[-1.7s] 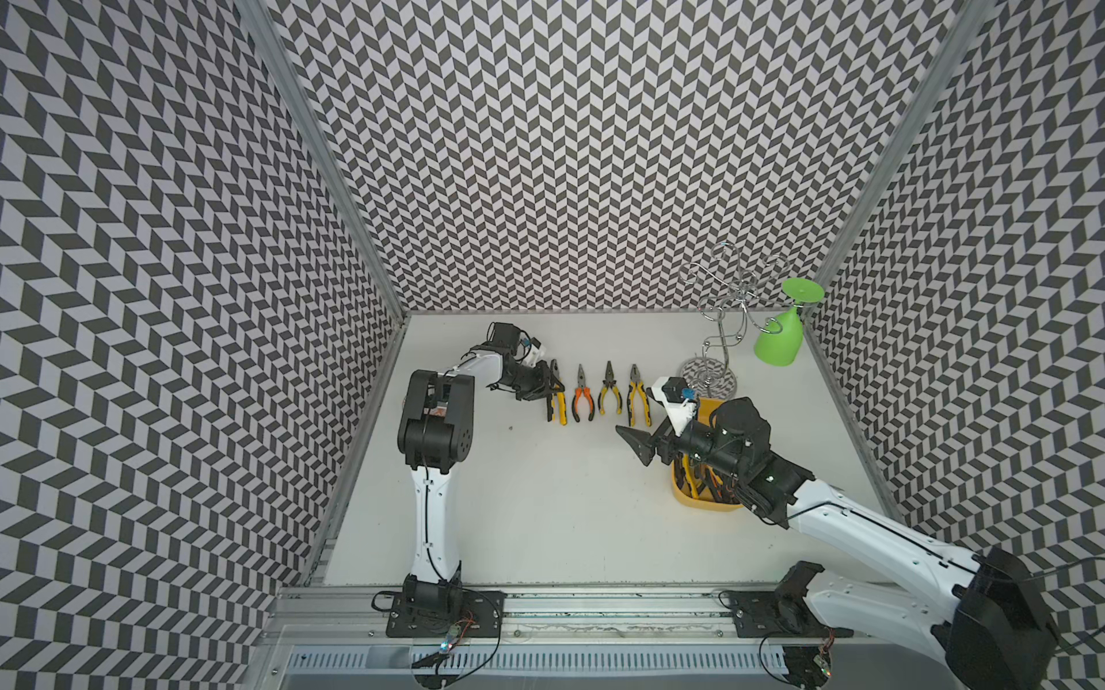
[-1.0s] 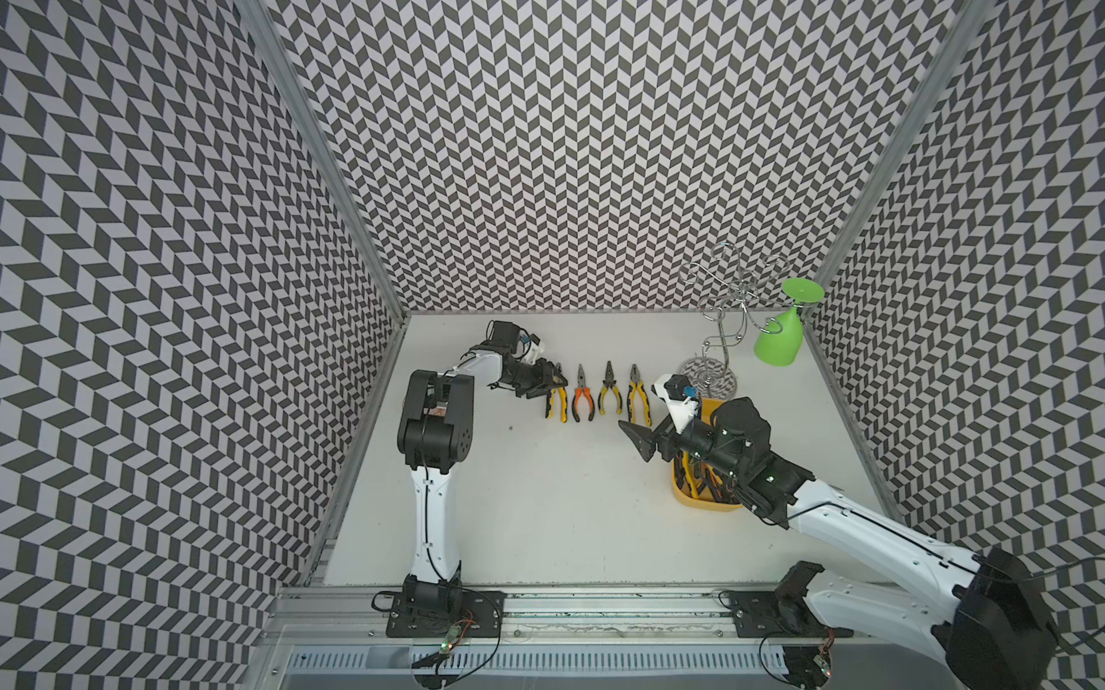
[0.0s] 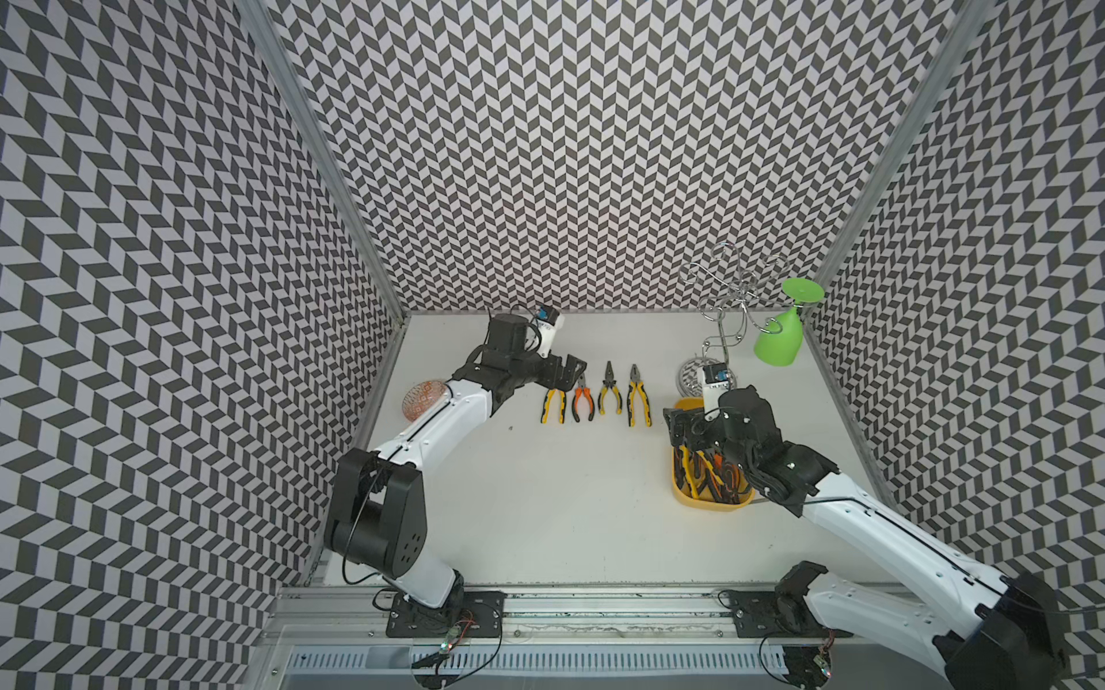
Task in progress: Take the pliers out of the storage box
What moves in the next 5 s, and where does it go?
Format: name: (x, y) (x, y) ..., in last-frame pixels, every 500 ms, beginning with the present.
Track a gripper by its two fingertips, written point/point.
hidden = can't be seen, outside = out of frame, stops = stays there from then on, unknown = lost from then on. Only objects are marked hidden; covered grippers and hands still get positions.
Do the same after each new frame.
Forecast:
yellow and black combination pliers: (694, 462) (694, 462) (694, 462) (694, 460) (695, 440) (684, 414) (675, 394) (671, 388) (668, 389) (647, 392) (585, 391)
robot's left gripper: (551, 352)/(585, 366) (598, 375)/(619, 415) (616, 389)/(628, 435) (617, 393)/(628, 440) (614, 388)/(631, 430) (625, 365)/(646, 389) (670, 386)/(677, 395) (683, 385)/(688, 393) (685, 385)/(687, 388) (672, 391)/(674, 395) (593, 387)/(596, 389)
robot's right gripper: (667, 410)/(711, 402) (684, 430)/(721, 429) (691, 450)/(712, 448) (696, 456)/(707, 455) (702, 442)/(710, 441) (696, 418)/(704, 416) (677, 397)/(683, 395) (672, 397)/(677, 394) (672, 397)/(677, 393) (661, 409)/(684, 390) (627, 429)/(656, 395)

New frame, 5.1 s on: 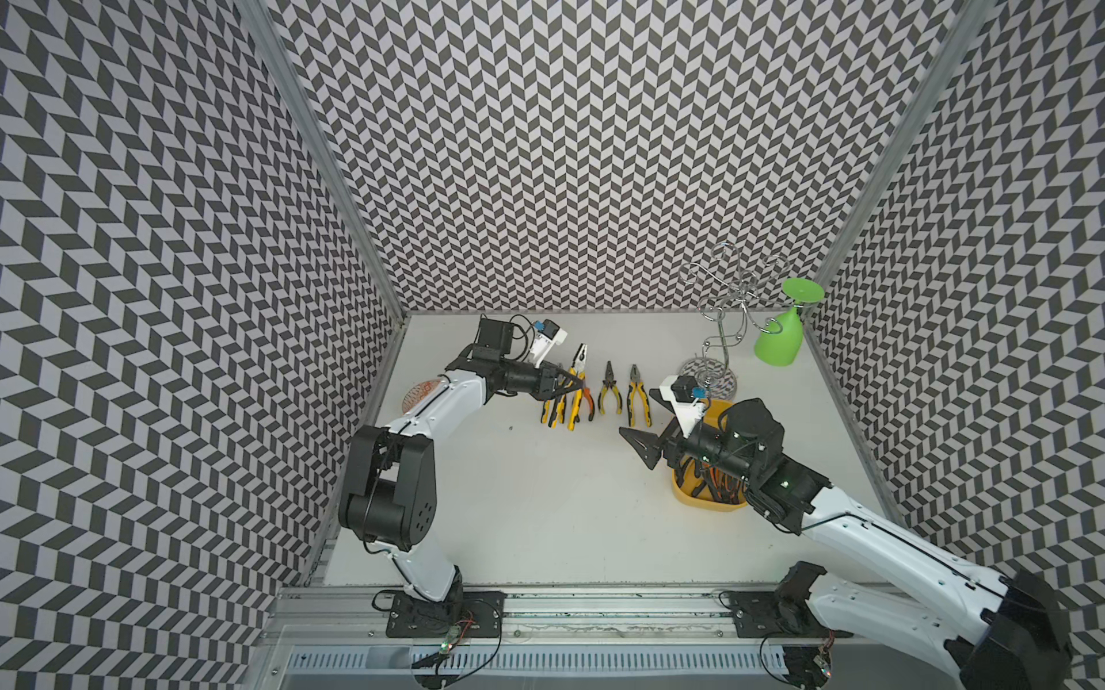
yellow and black combination pliers: (570, 388) (532, 388) (517, 389) (521, 390) (524, 390) (525, 390) hidden hidden hidden hidden hidden
dark grey and orange cutting pliers: (689, 459) (689, 459) (689, 459) (689, 459) (689, 459) (689, 459) (689, 459) (689, 459) (689, 459) (690, 448) (689, 432)
robot's left gripper: (578, 382)/(581, 384) (529, 382)/(533, 381) (522, 386)/(526, 384) (523, 387)/(529, 384) (517, 386)/(536, 375) (520, 383)/(546, 376) (574, 367)/(599, 394) (610, 388)/(627, 431) (609, 392)/(626, 435) (610, 386)/(630, 426) (619, 373)/(643, 399)
robot's right gripper: (620, 429)/(649, 394) (602, 427)/(630, 388) (597, 433)/(624, 393) (594, 433)/(621, 393) (604, 421)/(637, 389) (654, 407)/(698, 397) (683, 425)/(704, 425) (684, 444)/(699, 444) (692, 447)/(698, 447) (695, 443)/(701, 443) (696, 426)/(702, 425)

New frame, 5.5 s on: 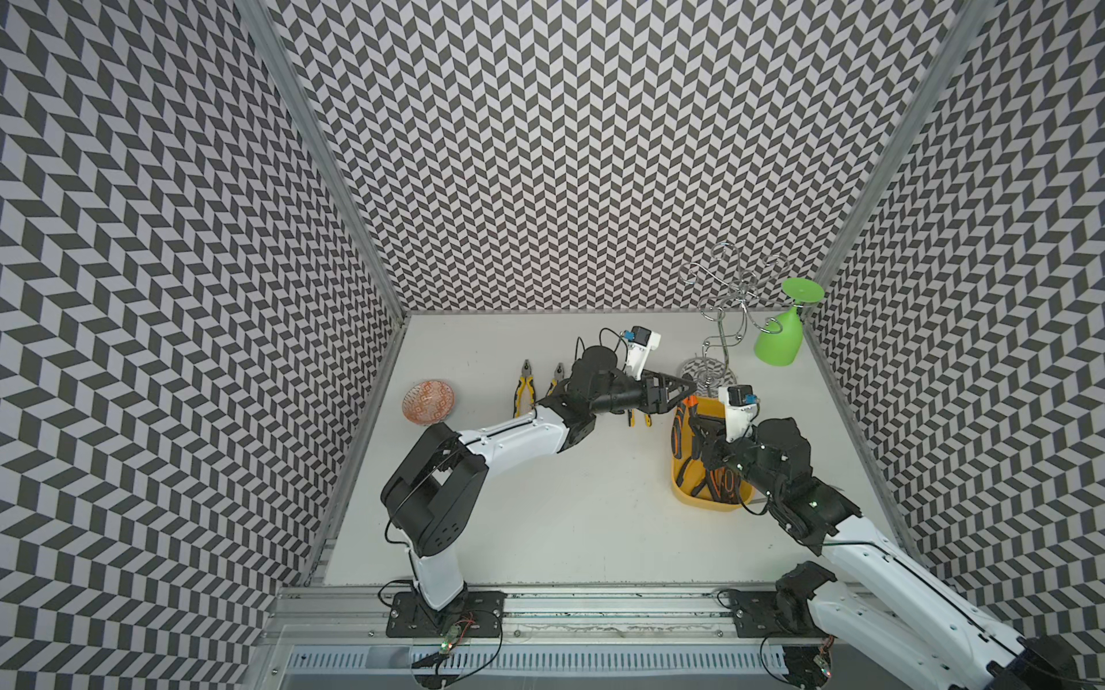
dark grey and orange cutting pliers: (685, 421) (682, 414) (662, 413) (642, 417) (638, 442) (638, 456) stops
robot's left gripper: (679, 381)/(695, 385) (695, 379)/(709, 377) (696, 376)/(701, 375) (654, 403)/(659, 401) (646, 436)/(651, 435) (648, 442)/(653, 440) (648, 448)/(658, 443) (639, 446)/(666, 436) (625, 447)/(656, 442) (610, 445)/(645, 449) (619, 420)/(650, 448)
robot's right gripper: (690, 419)/(696, 418) (694, 404)/(700, 403) (690, 395)/(703, 393) (663, 425)/(698, 402) (654, 452)/(683, 420) (661, 452)/(692, 417) (664, 456)/(693, 419) (668, 449)/(702, 417) (679, 430)/(719, 410) (701, 411)/(744, 405) (721, 431)/(748, 436)

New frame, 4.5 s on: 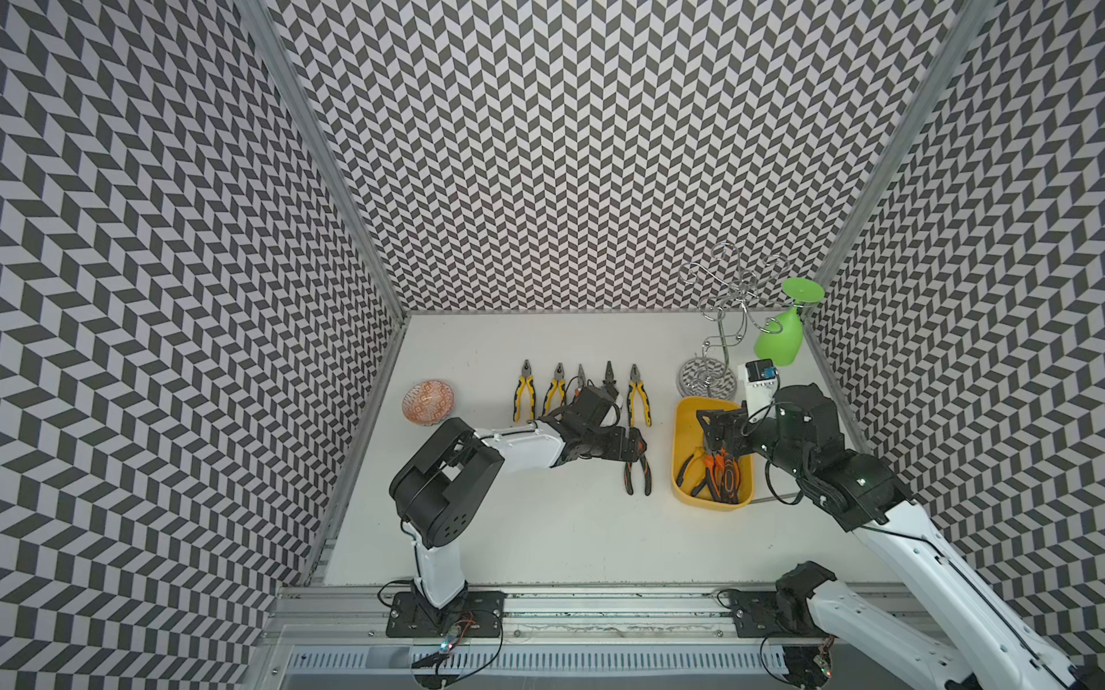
dark grey and orange long-nose pliers: (725, 469) (725, 469) (725, 469) (725, 469) (706, 453) (687, 436) (668, 419) (674, 421) (673, 426) (656, 430) (627, 450)
robot's left gripper: (611, 445)/(646, 448) (618, 421)/(650, 447) (617, 416)/(644, 458) (612, 412)/(641, 454) (606, 405)/(638, 436) (617, 397)/(642, 418) (649, 407)/(655, 415) (667, 416)/(671, 423) (678, 419)/(681, 425) (677, 422)/(678, 425) (627, 445)/(630, 445)
robot's right gripper: (699, 412)/(743, 405) (721, 428)/(749, 433) (722, 472)/(739, 476) (724, 472)/(735, 474) (725, 445)/(735, 447) (692, 431)/(698, 427) (677, 440)/(679, 434) (673, 441)/(674, 436) (671, 444)/(671, 438) (672, 453)/(677, 436) (676, 456)/(699, 421)

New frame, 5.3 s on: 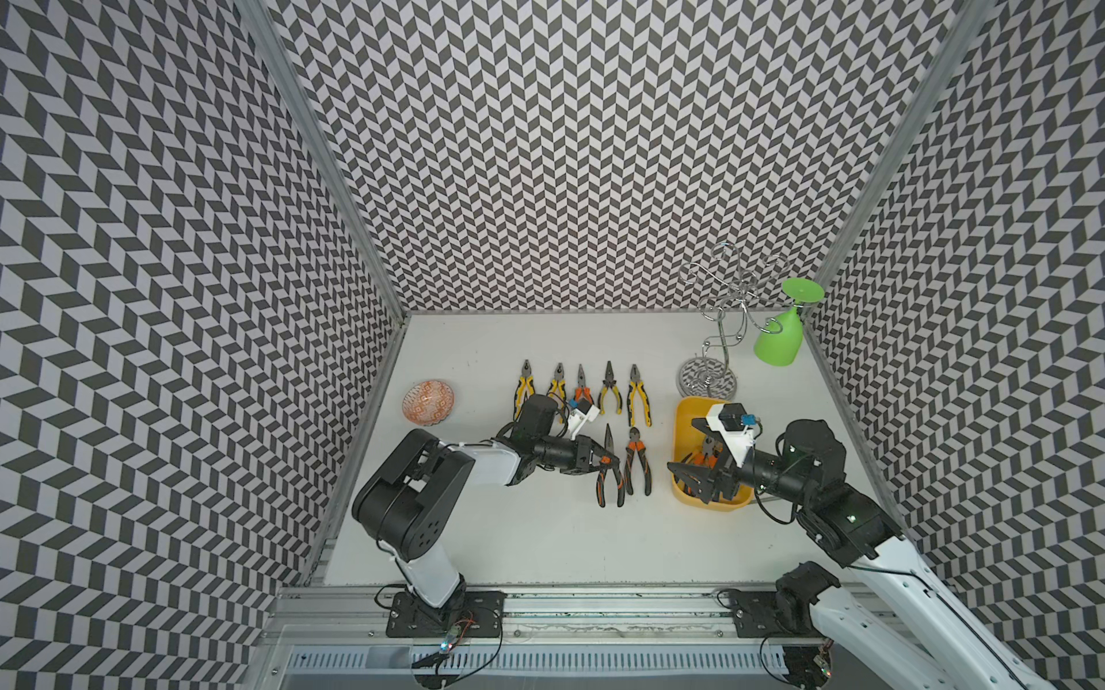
orange and black combination pliers: (708, 466) (708, 466) (708, 466) (708, 466) (708, 466) (708, 466) (708, 466) (704, 464) (701, 438) (687, 414) (675, 417)
robot's left gripper: (615, 463)/(618, 462) (610, 461)/(614, 460) (606, 465)/(616, 459) (594, 455)/(619, 448) (591, 433)/(621, 443) (618, 413)/(640, 457) (624, 422)/(640, 471) (626, 423)/(641, 473) (622, 417)/(646, 450) (650, 410)/(664, 416) (675, 403)/(686, 407)
robot's right gripper: (668, 464)/(691, 424) (659, 468)/(681, 428) (660, 463)/(684, 424) (667, 446)/(699, 415) (692, 422)/(734, 421) (708, 459)/(732, 462) (711, 472)/(723, 474) (712, 472)/(720, 473) (710, 439)/(717, 439) (691, 415)/(696, 413) (679, 421)/(684, 419)

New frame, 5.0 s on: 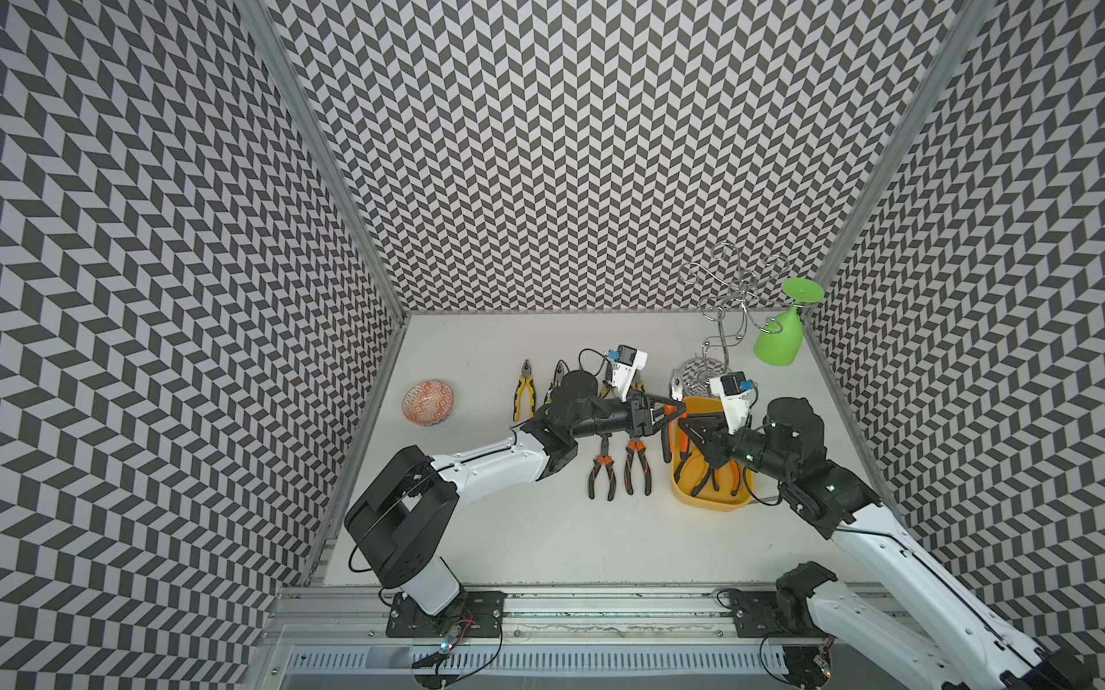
orange and black combination pliers: (675, 417) (673, 416) (642, 430) (595, 451) (572, 462) stops
robot's left gripper: (675, 403)/(686, 407) (681, 411)/(686, 412) (648, 424)/(653, 425) (591, 449)/(595, 449) (578, 460)/(583, 458) (572, 464)/(580, 460) (563, 459)/(583, 451) (553, 441)/(583, 437) (585, 407)/(612, 435) (601, 409)/(623, 452) (603, 409)/(625, 452)
robot's right gripper: (679, 421)/(684, 419) (678, 421)/(684, 417) (671, 433)/(702, 402) (655, 465)/(677, 419) (640, 484)/(656, 434) (640, 479)/(658, 431) (651, 448)/(684, 411) (680, 414)/(724, 404) (698, 434)/(733, 439) (704, 454)/(719, 457) (701, 475)/(712, 477)

